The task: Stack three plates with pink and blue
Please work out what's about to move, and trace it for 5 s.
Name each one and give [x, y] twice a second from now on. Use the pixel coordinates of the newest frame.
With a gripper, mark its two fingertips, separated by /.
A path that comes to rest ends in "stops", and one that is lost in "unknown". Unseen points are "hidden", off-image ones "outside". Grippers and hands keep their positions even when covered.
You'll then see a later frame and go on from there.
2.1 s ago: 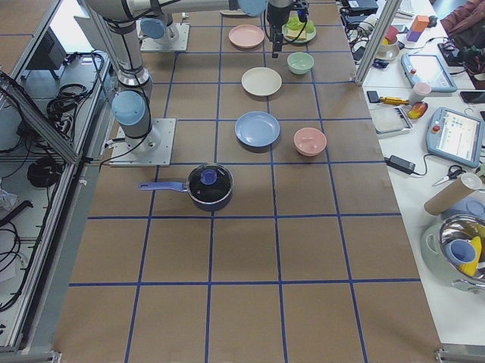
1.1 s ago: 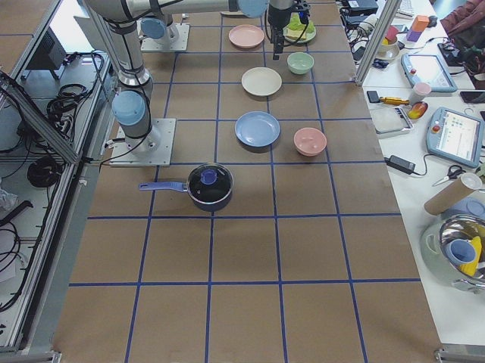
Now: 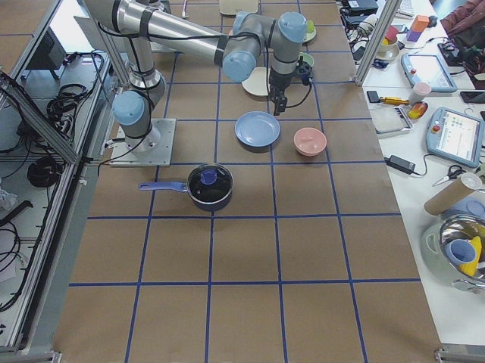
pink plate: hidden hidden [246, 36] [247, 36] [247, 36] [249, 37] [255, 41] [260, 48] [261, 58] [261, 68] [261, 74]
blue plate: [257, 129] [257, 129] [257, 129] [257, 129] [257, 129] [257, 129] [259, 129] [260, 130] [262, 129] [266, 126] [269, 123]
robot's left gripper: outside [259, 5]/[259, 15] [251, 31]/[250, 41] [248, 41]/[248, 49] [247, 46]/[247, 49] [248, 46]/[248, 46] [256, 46]/[256, 46] [262, 54]/[262, 54] [266, 69]/[266, 70] [264, 77]/[264, 78] [265, 80]/[265, 81]
robot's right gripper: [272, 97]/[277, 114] [267, 117]/[271, 134] [264, 127]/[267, 141] [262, 133]/[264, 147] [261, 138]/[262, 151] [260, 141]/[261, 153] [259, 143]/[260, 153] [260, 147]/[260, 150] [264, 145]/[264, 146] [266, 142]/[267, 143] [270, 139]/[270, 140]

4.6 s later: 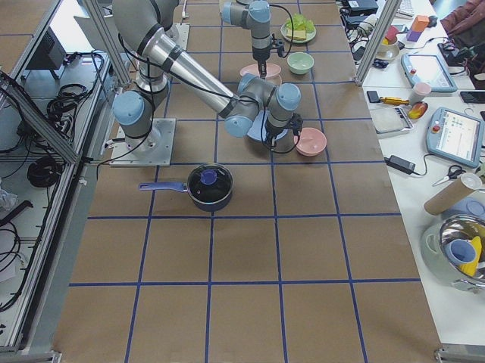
blue plate: [267, 126] [271, 122] [274, 119] [274, 108] [273, 94] [272, 81] [269, 76] [266, 75] [264, 77] stops
robot's left gripper: [264, 79]/[264, 79] [265, 78]/[266, 81] [273, 56]/[276, 67] [276, 23]/[280, 33] outside/[267, 2] outside stops
robot's right gripper: [267, 141]/[267, 142] [272, 138]/[272, 139] [275, 135]/[275, 136] [276, 128]/[276, 129] [274, 108]/[274, 109] [269, 93]/[269, 94] [266, 86]/[266, 87] [263, 83]/[263, 84] [259, 89]/[259, 89] stops

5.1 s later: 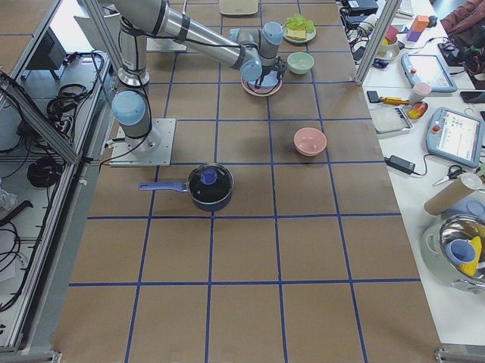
robot's right gripper: [257, 86]/[257, 87] [257, 86]/[257, 86] [257, 86]/[256, 87] [256, 87]/[256, 88] [262, 80]/[259, 91] [273, 70]/[270, 86] [278, 64]/[278, 80] [270, 54]/[270, 70] [261, 49]/[261, 65] [255, 45]/[255, 61] [252, 44]/[252, 60]

